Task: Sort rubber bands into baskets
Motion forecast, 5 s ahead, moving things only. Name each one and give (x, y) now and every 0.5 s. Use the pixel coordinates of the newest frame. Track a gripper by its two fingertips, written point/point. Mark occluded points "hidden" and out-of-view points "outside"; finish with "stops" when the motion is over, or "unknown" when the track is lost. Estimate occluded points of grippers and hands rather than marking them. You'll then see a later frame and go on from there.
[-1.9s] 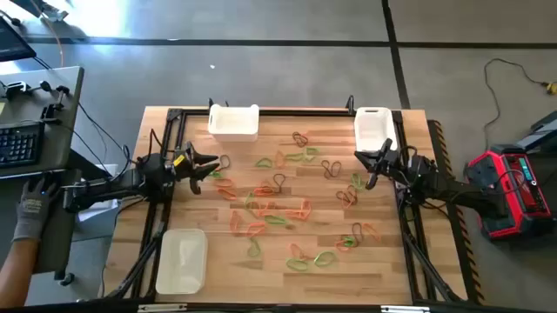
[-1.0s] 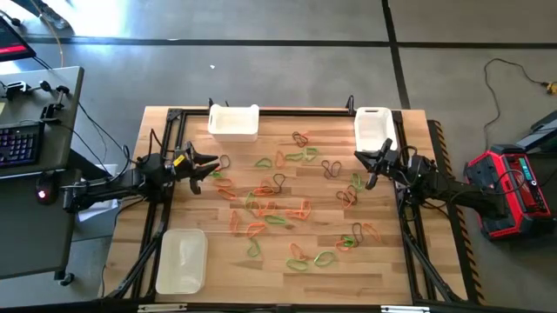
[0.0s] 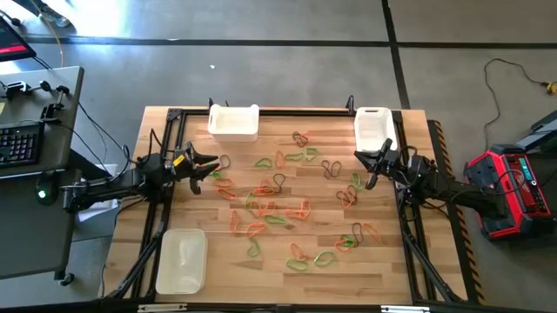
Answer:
robot's left gripper: (218, 158)/(219, 164) (218, 158)/(219, 164) (216, 153)/(218, 159) (215, 150)/(216, 154) (220, 158)/(220, 158) (226, 178)/(226, 178) (227, 183)/(227, 183) (228, 170)/(228, 170) (227, 163)/(227, 163) (226, 158)/(227, 158) (232, 155)/(232, 155)

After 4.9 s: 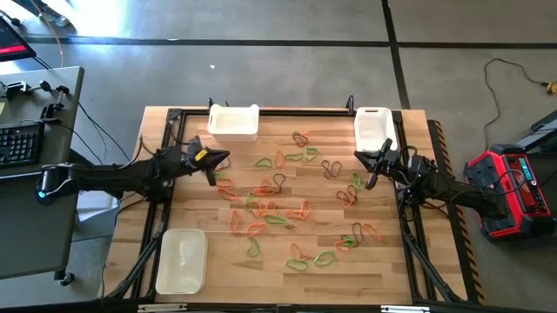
black rubber band: (224, 163) hidden hidden hidden hidden (228, 168) (234, 183) (238, 195) hidden hidden hidden
robot's left gripper: (230, 153)/(230, 153) (232, 162)/(234, 164) (217, 165)/(223, 166) (220, 163)/(225, 164) (220, 164)/(220, 165) (231, 156)/(231, 156) (240, 159)/(240, 159) (229, 200)/(229, 200) (198, 239)/(198, 239) (183, 263)/(183, 263) (182, 263)/(182, 263)

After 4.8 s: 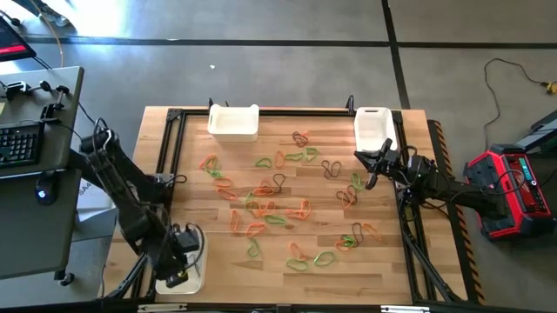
robot's left gripper: (186, 265)/(186, 265) (179, 258)/(179, 259) (187, 250)/(189, 256) (207, 216)/(210, 222) (216, 178)/(220, 184) (216, 170)/(218, 176) (216, 168)/(217, 174) (215, 171)/(215, 172) (225, 158)/(225, 158) (238, 123)/(238, 123) (236, 116)/(236, 116)

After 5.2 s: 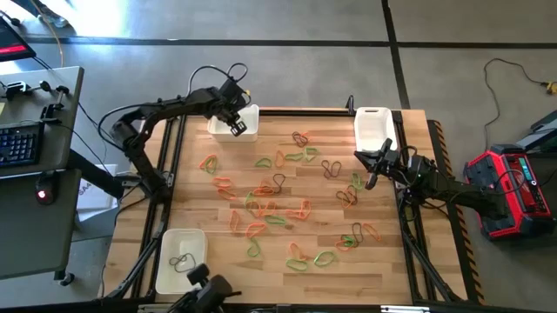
robot's left gripper: (236, 119)/(236, 119) (237, 120)/(239, 123) (243, 115)/(246, 119) (255, 117)/(255, 118) (262, 134)/(262, 134) (264, 146)/(264, 146) (262, 145)/(262, 145) (263, 150)/(263, 150) (264, 154)/(264, 154) stops
robot's right gripper: (355, 153)/(355, 153) (355, 153)/(355, 153) (355, 154)/(355, 154) (355, 153)/(355, 153) (355, 152)/(355, 152) (344, 152)/(346, 149) (326, 150)/(329, 145) (309, 154)/(312, 149) (309, 136)/(313, 133) (306, 135)/(310, 132) (311, 128)/(311, 128)

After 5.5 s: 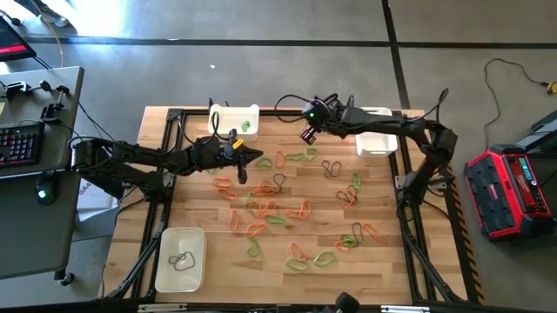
black rubber band: (307, 132) (304, 143) hidden hidden hidden (298, 139) (295, 142) (292, 146) (290, 146) (287, 142) (283, 136)
orange rubber band: (308, 130) (306, 138) hidden hidden hidden (298, 136) (297, 137) (294, 139) (295, 140) (296, 135) (297, 129)
robot's left gripper: (263, 153)/(263, 153) (263, 152)/(263, 152) (262, 151)/(262, 151) (261, 150)/(261, 150) (260, 152)/(260, 152) (278, 153)/(278, 153) (288, 153)/(289, 155) (285, 145)/(290, 155) (283, 142)/(288, 150) (279, 142)/(279, 142) (274, 137)/(274, 137)
robot's right gripper: (313, 120)/(313, 120) (312, 137)/(312, 137) (323, 120)/(323, 120) (308, 112)/(308, 112) (314, 128)/(314, 128) (305, 130)/(305, 130) (301, 130)/(301, 130) (296, 129)/(296, 129) (292, 130)/(292, 130) (304, 123)/(304, 123) (308, 120)/(308, 120)

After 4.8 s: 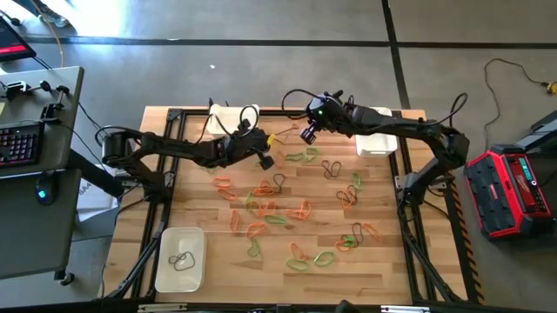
black rubber band: (284, 136) (283, 137) (281, 143) (279, 149) (277, 153) stops
robot's left gripper: (273, 137)/(273, 137) (272, 136)/(272, 136) (273, 140)/(273, 140) (272, 139)/(272, 140) (271, 133)/(275, 139) (279, 140)/(280, 141) (284, 142)/(284, 143) (281, 138)/(281, 139) (258, 131)/(258, 132) (264, 155)/(264, 155) (261, 159)/(263, 165)
robot's right gripper: (309, 118)/(309, 118) (306, 120)/(306, 120) (310, 122)/(310, 122) (308, 122)/(308, 122) (302, 122)/(302, 122) (312, 127)/(312, 127) (368, 126)/(368, 126) (377, 136)/(377, 136) (376, 128)/(382, 127) (354, 127)/(357, 125) (344, 136)/(347, 134)

